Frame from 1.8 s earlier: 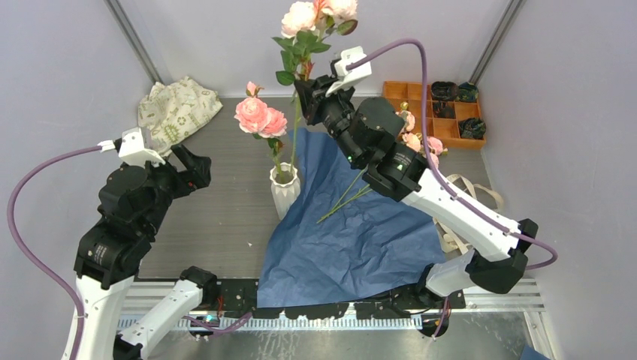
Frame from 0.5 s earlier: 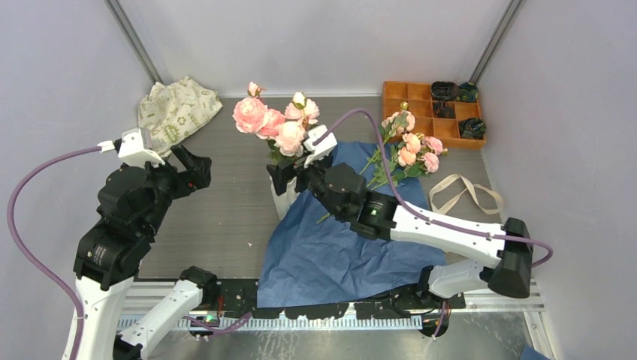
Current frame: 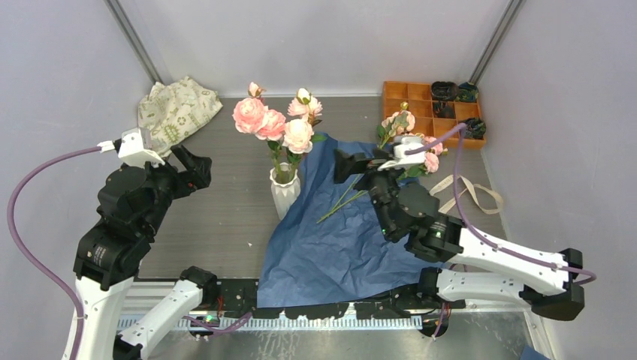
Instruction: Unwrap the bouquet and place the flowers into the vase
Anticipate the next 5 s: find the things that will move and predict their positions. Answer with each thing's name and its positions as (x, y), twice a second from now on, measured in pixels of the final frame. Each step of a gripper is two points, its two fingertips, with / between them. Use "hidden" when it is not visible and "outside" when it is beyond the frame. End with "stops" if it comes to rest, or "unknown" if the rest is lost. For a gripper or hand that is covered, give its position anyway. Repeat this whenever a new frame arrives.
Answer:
peach flower stem: (376, 154) (376, 154) (376, 154) (376, 154) (376, 154) (373, 148) (357, 115) (341, 83) (295, 68) (269, 67) (257, 88)
robot's right gripper: (337, 147)/(372, 146) (388, 115)/(416, 129) (372, 141)/(390, 154) (371, 142)/(387, 152) (376, 149)/(383, 153) (382, 135)/(382, 135) (385, 93)/(386, 93) (339, 79)/(339, 79) (286, 83)/(286, 83) (265, 79)/(265, 79) (257, 103)/(258, 103)

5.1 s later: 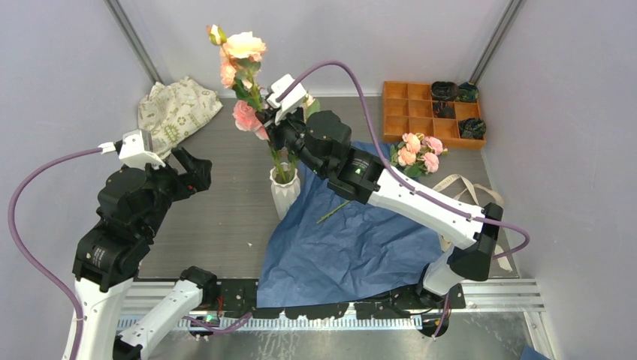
peach flower stem: (254, 95) (262, 122) (271, 149) (276, 154) stops
robot's left gripper: (178, 169)/(209, 161) (178, 169)/(209, 161) (178, 170)/(209, 161) (177, 170)/(208, 161) (180, 170)/(211, 162) (184, 155)/(209, 168) (232, 151)/(247, 169) (212, 137)/(234, 149) (194, 144)/(220, 153) (190, 149)/(218, 156) (190, 150)/(219, 157)
robot's right gripper: (258, 111)/(258, 111) (265, 128)/(268, 126) (262, 143)/(281, 128) (284, 154)/(306, 140) (341, 150)/(367, 147) (386, 151)/(413, 159) (421, 140)/(450, 154) (387, 145)/(413, 155) (374, 157)/(390, 166) (388, 158)/(399, 165) (390, 160)/(401, 166)

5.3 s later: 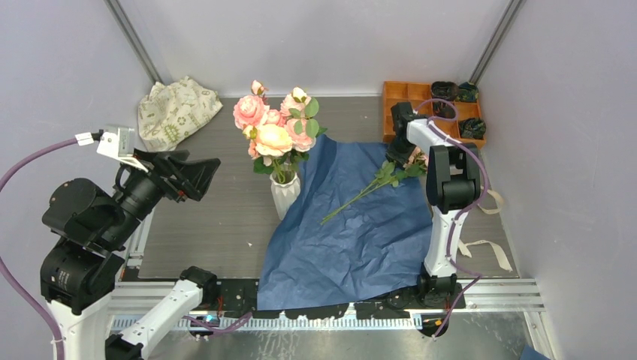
peach flower stem with yellow bud: (382, 177) (384, 168) (367, 129) (355, 87) (344, 71) (325, 75) (312, 83) (305, 97) (301, 113) (297, 127) (295, 135)
robot's left gripper: (190, 151)/(218, 157) (189, 152)/(218, 158) (187, 152)/(217, 157) (182, 154)/(212, 157) stops
robot's right gripper: (392, 164)/(396, 166) (390, 151)/(391, 152) (374, 112)/(376, 113) (354, 64)/(356, 64) (329, 58)/(331, 57) (312, 59)/(315, 58) (300, 68)/(303, 67) (293, 84)/(295, 83) (288, 105)/(290, 103) (285, 126)/(287, 125) (283, 140)/(285, 139)

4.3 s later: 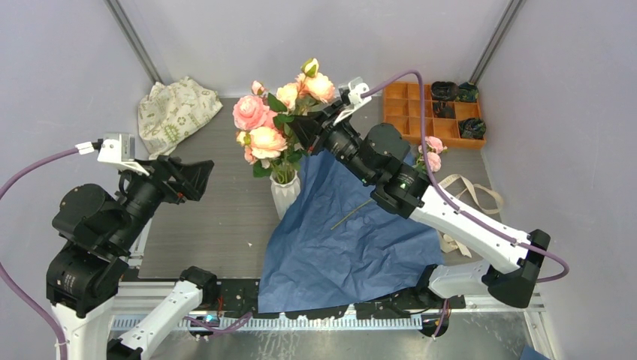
peach flower stem with yellow bud: (299, 123) (296, 132) (293, 141) (292, 149) (294, 154) stops
robot's right gripper: (287, 116)/(288, 115) (285, 133)/(286, 132) (280, 148)/(282, 147) (274, 163)/(289, 155) (279, 165)/(301, 154) (321, 169)/(349, 164) (381, 144)/(412, 158) (394, 155)/(414, 175) (397, 172)/(409, 191) (398, 172)/(408, 188) (401, 169)/(409, 182)

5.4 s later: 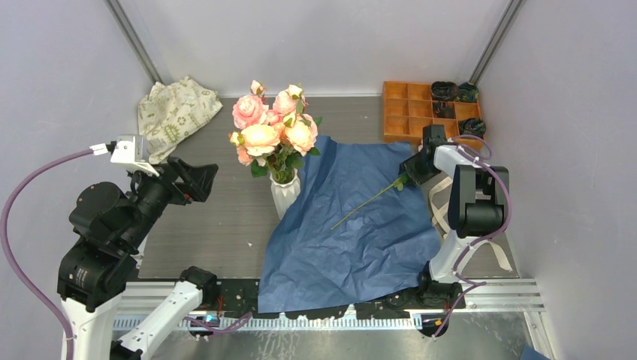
large pink flower stem: (397, 181) (396, 179) (400, 168) (419, 129) (423, 86) (384, 74) (337, 77) (306, 81) (291, 92) (281, 104) (277, 120)
robot's right gripper: (401, 174)/(408, 184) (403, 176)/(405, 179) (407, 164)/(408, 167) (422, 128)/(423, 130) (427, 80)/(429, 82) (364, 78)/(366, 79) (321, 86)/(324, 85) (289, 102)/(292, 100) (277, 109)/(280, 106) (274, 114)/(277, 112) (271, 133)/(273, 131)

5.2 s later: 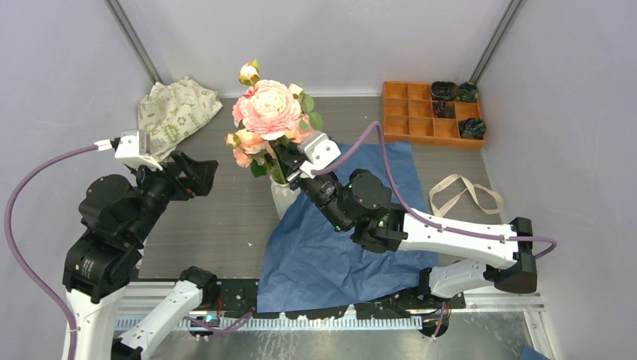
pale pink flower stem: (294, 140) (294, 140) (294, 140) (293, 139) (293, 138) (293, 138) (291, 138) (281, 138) (276, 138) stops
large pink flower stem: (275, 129) (277, 145) (286, 155) (282, 161) (277, 167) (275, 171) (275, 175) stops
pink two-bloom flower stem: (267, 137) (267, 137) (267, 137) (267, 137) (267, 137) (267, 137) (266, 138) (259, 143) stops
robot's right gripper: (270, 139)/(273, 137) (272, 151)/(275, 149) (277, 156)/(280, 155) (277, 163)/(280, 161) (276, 166)/(279, 165) (276, 173)/(279, 172) (275, 174)/(278, 173) (280, 182)/(282, 181) (281, 179)/(283, 178) (282, 178)/(285, 177) (289, 193)/(305, 187)

